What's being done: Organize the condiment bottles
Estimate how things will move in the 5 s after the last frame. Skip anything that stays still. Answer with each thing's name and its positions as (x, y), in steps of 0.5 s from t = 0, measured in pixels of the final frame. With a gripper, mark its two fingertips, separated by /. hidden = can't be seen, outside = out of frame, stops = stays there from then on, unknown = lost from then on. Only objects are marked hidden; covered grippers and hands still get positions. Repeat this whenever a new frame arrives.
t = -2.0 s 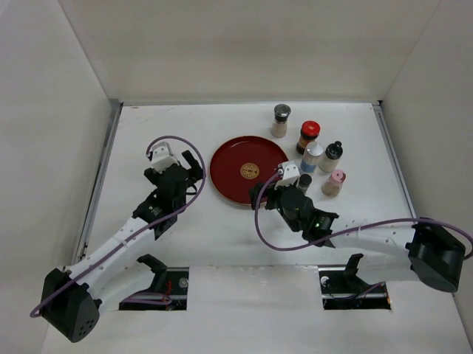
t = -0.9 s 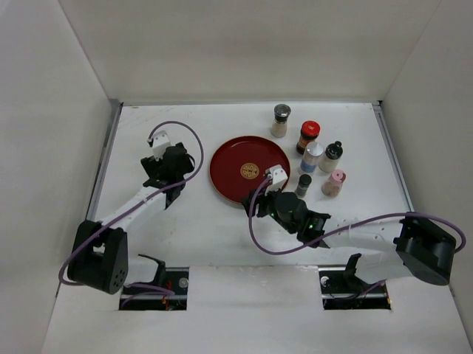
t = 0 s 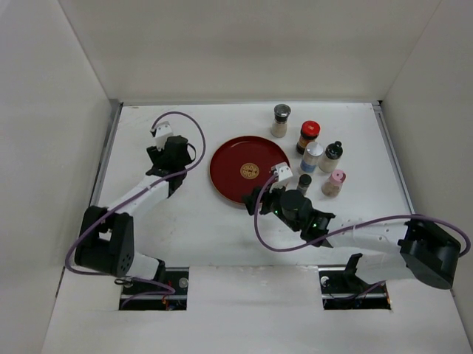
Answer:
grey-capped grinder: (280, 120) (280, 120) (280, 120) (280, 120) (280, 120) (280, 120) (280, 120) (280, 120) (278, 120) (257, 121) (240, 131)
robot's left gripper: (163, 161)/(178, 155) (217, 144)/(233, 142) (218, 150)/(234, 151) (212, 147)/(236, 147) (191, 144)/(206, 140) (182, 169)/(193, 164) (182, 173)/(198, 167) stops
robot's right gripper: (241, 196)/(258, 189) (261, 182)/(277, 180) (263, 180)/(280, 179) (266, 180)/(280, 179) (271, 180)/(273, 180) (258, 145)/(273, 145) (270, 112)/(294, 114) (272, 110)/(294, 110) (273, 112)/(289, 112) (254, 101)/(272, 100) (233, 127)/(250, 124)

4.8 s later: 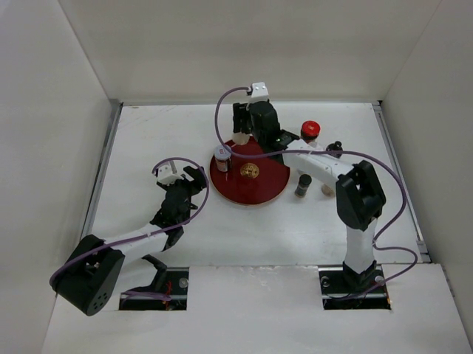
grey-capped grinder: (240, 127) (239, 139) (238, 143) stops
red-lidded sauce jar: (307, 137) (307, 137) (307, 137) (307, 137) (307, 137) (307, 137) (306, 136) (267, 133) (256, 136) stops
robot's right gripper: (235, 117)/(252, 114) (232, 133)/(248, 130) (226, 134)/(248, 131) (280, 109)/(296, 110) (299, 128)/(323, 130) (299, 127)/(321, 128) (300, 129)/(318, 130) (259, 123)/(277, 120) (249, 128)/(266, 125) (247, 130)/(265, 127) (263, 108)/(284, 107)

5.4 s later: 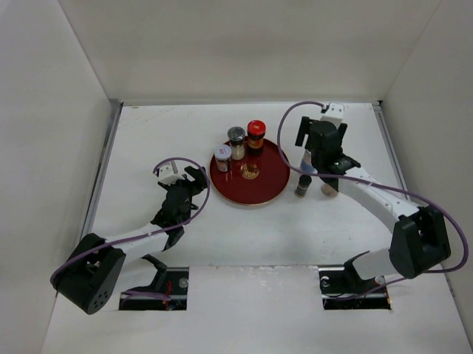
blue-labelled silver-capped bottle: (311, 157) (311, 157) (308, 152) (269, 155) (238, 165) (228, 172) stops
robot's left gripper: (185, 174)/(201, 168) (185, 174)/(201, 168) (185, 174)/(202, 168) (185, 174)/(202, 168) (174, 175)/(189, 167) (166, 177)/(179, 167) (167, 178)/(181, 168) (171, 181)/(185, 171) stops
robot's right gripper: (304, 131)/(328, 135) (303, 146)/(326, 150) (302, 144)/(319, 146) (261, 136)/(278, 135) (227, 159)/(243, 154) (215, 165)/(237, 157) (277, 150)/(283, 149) (295, 175)/(318, 178) (299, 173)/(310, 174) (254, 144)/(266, 143) (238, 151)/(250, 150)

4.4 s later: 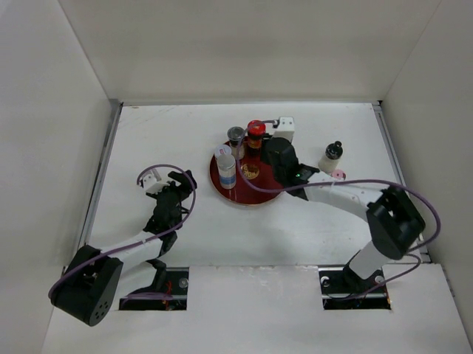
white bottle with black knob cap: (330, 157) (330, 157) (330, 157) (330, 157) hidden hidden (325, 153) (311, 146) (266, 151) (262, 153) (262, 153)
robot's right gripper: (264, 145)/(275, 145) (240, 150)/(251, 148) (235, 153)/(253, 151) (255, 140)/(268, 140) (323, 139)/(346, 147) (328, 139)/(350, 148) (336, 142)/(350, 148) (302, 134)/(318, 138) (260, 145)/(275, 145) (269, 141)/(294, 142) (330, 158)/(354, 169)

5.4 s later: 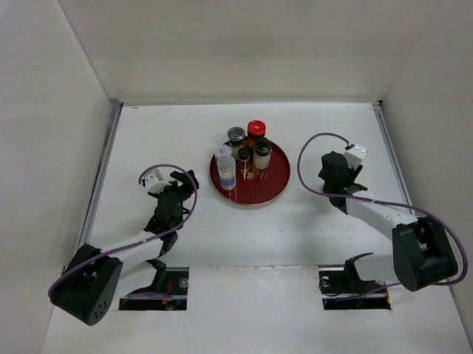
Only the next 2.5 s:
pink-capped shaker: hidden (307, 167) (278, 167) stops
robot's left gripper: (175, 180)/(189, 171) (173, 182)/(191, 171) (170, 181)/(190, 168) (170, 180)/(190, 167) (174, 173)/(196, 160) (173, 175)/(195, 162)
robot's right gripper: (330, 168)/(344, 175) (308, 154)/(321, 158) (274, 155)/(287, 156) (269, 159)/(292, 161) (303, 157)/(325, 166) (313, 166)/(332, 177)

